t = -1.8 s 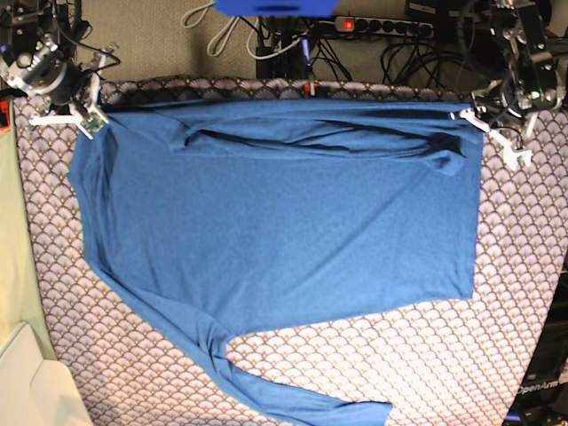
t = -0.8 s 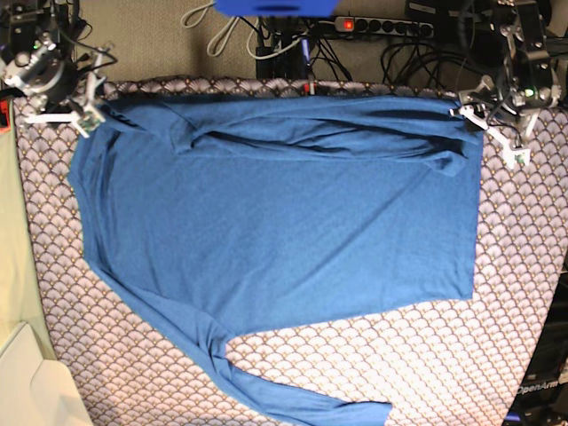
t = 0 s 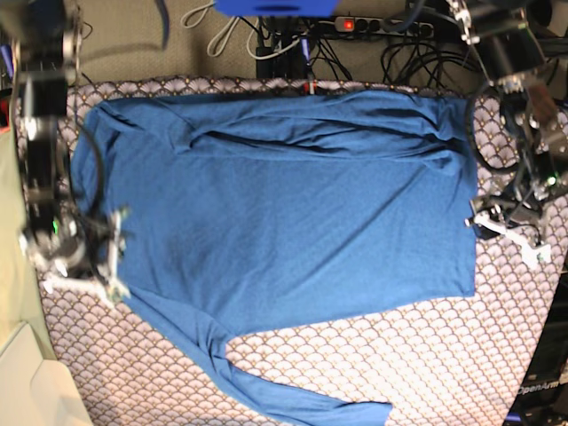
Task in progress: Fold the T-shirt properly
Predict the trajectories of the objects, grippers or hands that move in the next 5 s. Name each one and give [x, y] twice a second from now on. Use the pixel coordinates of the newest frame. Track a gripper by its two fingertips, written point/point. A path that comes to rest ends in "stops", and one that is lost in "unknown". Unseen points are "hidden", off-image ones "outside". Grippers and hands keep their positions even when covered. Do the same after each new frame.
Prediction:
robot's left gripper: [502, 224]/[476, 232] [488, 261]/[463, 268] [488, 266]/[463, 273] [488, 266]/[463, 273] [490, 271]/[465, 279] [491, 262]/[468, 273] [473, 269]/[449, 277] [475, 272]/[451, 282] [466, 275]/[465, 276] [456, 276]/[455, 276] [451, 273]/[449, 273]
robot's right gripper: [120, 253]/[103, 268] [159, 284]/[143, 295] [134, 301]/[117, 309] [135, 284]/[118, 291] [131, 283]/[114, 289] [129, 281]/[128, 281] [130, 281]/[129, 281] [130, 281]/[129, 281] [129, 282]/[128, 283] [119, 287]/[118, 288] [101, 272]/[99, 273]

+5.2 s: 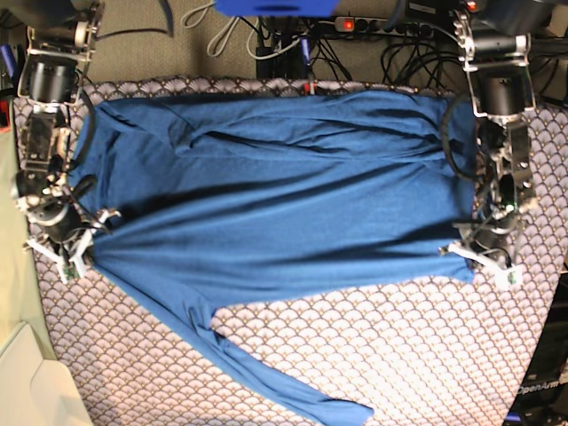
blue long-sleeved T-shirt: [268, 209] [266, 207] [261, 200] [256, 192] [251, 185] [248, 179] stops
robot's left gripper: [467, 268]/[466, 268] [467, 268]/[466, 268] [476, 246]/[475, 246] [464, 220]/[462, 221] [473, 196]/[472, 197] [475, 187]/[474, 188] [470, 174]/[469, 174] [459, 166]/[458, 166] [458, 166]/[439, 171] stops
robot's right gripper: [94, 261]/[92, 261] [89, 269]/[88, 269] [70, 262]/[69, 263] [68, 234]/[67, 235] [64, 210]/[62, 210] [46, 191]/[45, 191] [55, 173]/[54, 174] [72, 152]/[71, 152] [79, 147]/[65, 152] [61, 170]/[43, 176] [141, 292]/[124, 300]

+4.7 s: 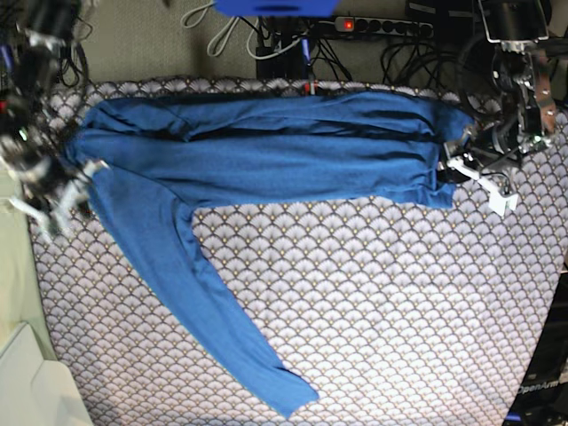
blue long-sleeved T-shirt: [247, 178] [247, 178] [247, 178] [247, 178] [248, 176] [250, 173] [255, 165] [261, 162] stops
robot's left gripper: [459, 166]/[438, 171] [462, 165]/[441, 171] [462, 165]/[441, 171] [462, 165]/[441, 171] [462, 166]/[441, 171] [475, 166]/[454, 173] stops
robot's right gripper: [91, 214]/[73, 221] [164, 316]/[147, 323] [181, 295]/[166, 300] [172, 285]/[157, 288] [168, 284]/[167, 284] [159, 289]/[158, 289] [196, 230]/[195, 231] [240, 170]/[238, 171] [249, 150]/[248, 152] [249, 184]/[229, 202] [253, 172]/[234, 189]

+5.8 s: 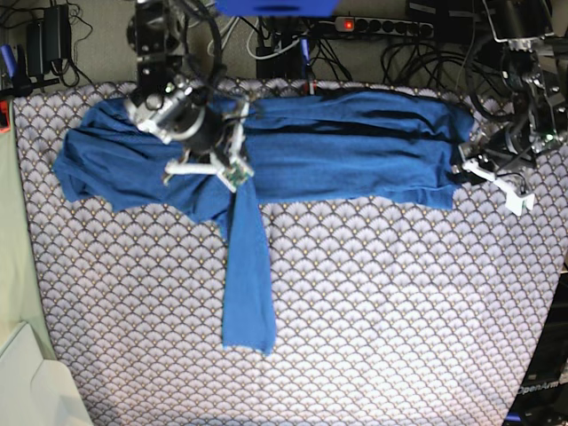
robot's left gripper: [476, 171]/[455, 177] [476, 171]/[455, 177] [476, 170]/[455, 177] [477, 183]/[455, 189] [477, 222]/[453, 226] [295, 308]/[291, 308] [248, 300]/[244, 299] [237, 307]/[219, 300] [231, 291]/[207, 279] [244, 277]/[221, 264] [242, 275]/[219, 262]
robot's right gripper: [246, 161]/[245, 162] [295, 113]/[294, 114] [298, 113]/[297, 115] [299, 126]/[275, 156] [228, 227]/[201, 248] [101, 227]/[100, 227] [92, 194]/[91, 195] [102, 195]/[101, 195] [102, 195]/[100, 195] [102, 191]/[101, 191] [103, 187]/[102, 187]

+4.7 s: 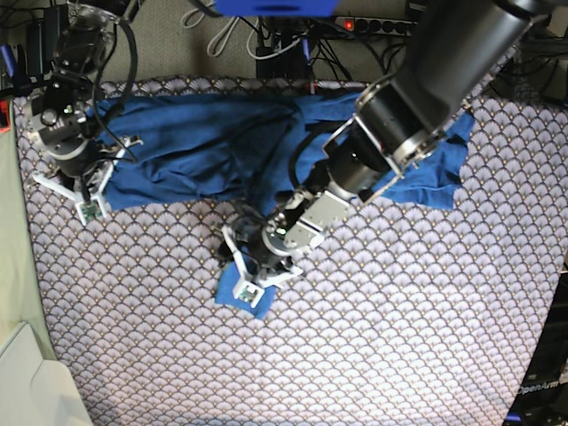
robot's left gripper: [242, 277]/[219, 263] [241, 274]/[218, 260] [231, 266]/[230, 266] [239, 277]/[239, 277] [335, 255]/[334, 255] [424, 227]/[423, 227] [449, 179]/[448, 179] [460, 159]/[459, 160] [440, 154]/[438, 154] [457, 153]/[416, 152] [494, 154]/[458, 162]
robot's right gripper: [102, 191]/[101, 191] [103, 187]/[102, 187] [103, 187]/[102, 187] [103, 189]/[102, 190] [133, 193]/[132, 193] [142, 191]/[141, 191] [142, 190]/[141, 191] [147, 184]/[145, 184] [146, 184]/[145, 184] [146, 185]/[145, 186] [151, 188]/[150, 188]

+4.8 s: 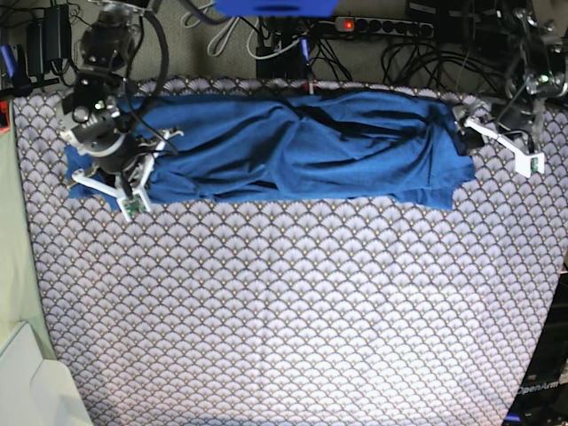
blue long-sleeved T-shirt: [268, 148] [268, 148] [268, 148] [267, 147] [263, 147] [248, 147] [227, 148] [217, 148] [211, 147] stops
robot's left gripper: [494, 146]/[457, 153] [467, 159]/[431, 165] [460, 162]/[425, 167] [441, 163]/[438, 163] [426, 172]/[422, 172] [368, 160]/[364, 161] [313, 175]/[309, 176] [255, 167]/[251, 167] [226, 183]/[221, 183] [231, 174]/[226, 174] [229, 157]/[211, 158]
robot's right gripper: [146, 186]/[145, 187] [155, 187]/[154, 187] [149, 189]/[148, 189] [148, 197]/[147, 197] [148, 197]/[147, 197] [137, 198]/[136, 198] [138, 198]/[137, 198] [129, 203]/[128, 203] stops

